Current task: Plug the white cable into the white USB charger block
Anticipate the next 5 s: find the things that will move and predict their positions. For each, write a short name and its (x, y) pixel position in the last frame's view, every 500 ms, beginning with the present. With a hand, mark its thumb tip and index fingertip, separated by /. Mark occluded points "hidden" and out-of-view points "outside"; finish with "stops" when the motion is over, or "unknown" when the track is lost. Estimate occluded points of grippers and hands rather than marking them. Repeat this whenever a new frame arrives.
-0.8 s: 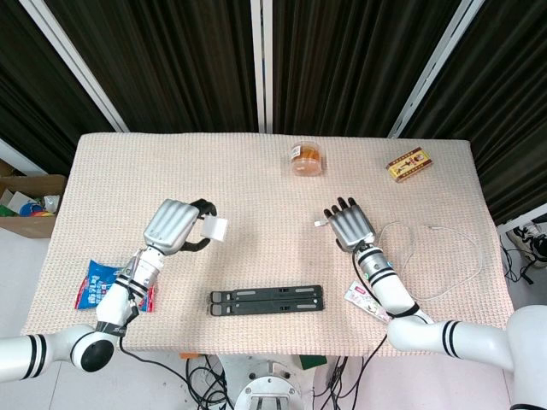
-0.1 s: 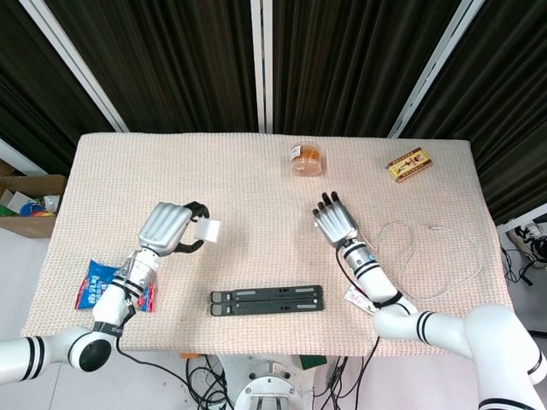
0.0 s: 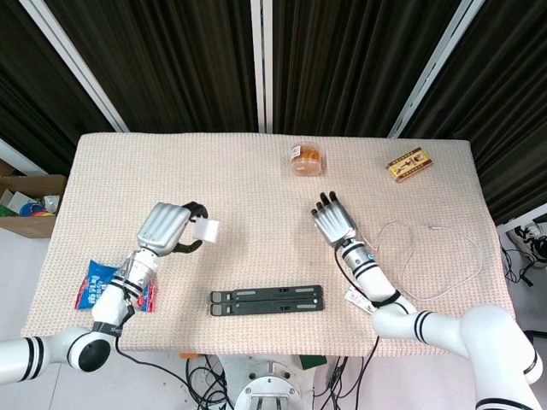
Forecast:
white USB charger block: (206, 230) (203, 231) (201, 231) (199, 231) (206, 225) (222, 218) (229, 215) (233, 214) stops
white USB cable: (415, 251) (415, 251) (415, 251) (415, 251) (413, 252) (404, 253) (394, 255) (387, 257) (384, 257) stops
left robot hand: (201, 242)/(205, 216) (198, 242)/(203, 217) (196, 243)/(200, 218) (194, 242)/(198, 217) (201, 237)/(205, 212) (217, 230)/(220, 205) (224, 227)/(227, 202) (228, 226)/(230, 202) (231, 227)/(233, 202) stops
right robot hand: (322, 225)/(313, 210) (321, 225)/(311, 209) (322, 225)/(313, 209) (322, 224)/(313, 207) (320, 226)/(316, 214) (306, 229)/(305, 220) (287, 227)/(286, 217) (269, 224)/(269, 215) (261, 223)/(261, 213) (257, 223)/(257, 213) (256, 224)/(256, 214)

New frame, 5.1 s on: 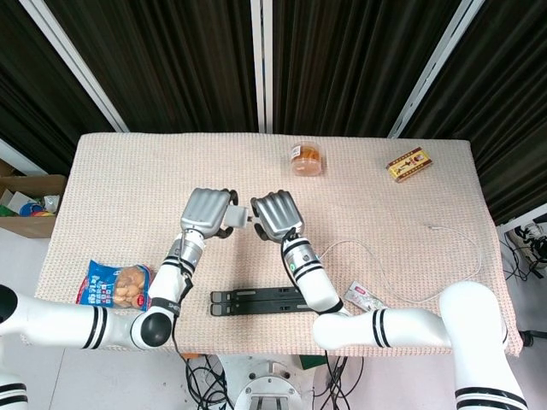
right robot hand: (256, 224)/(256, 214) (255, 225)/(255, 216) (255, 225)/(254, 216) (253, 225)/(252, 216) (251, 226)/(250, 216) (252, 228)/(250, 215) (257, 228)/(255, 215) (256, 227)/(255, 217) (254, 227)/(253, 218) (265, 237)/(255, 196) (302, 242)/(291, 184)

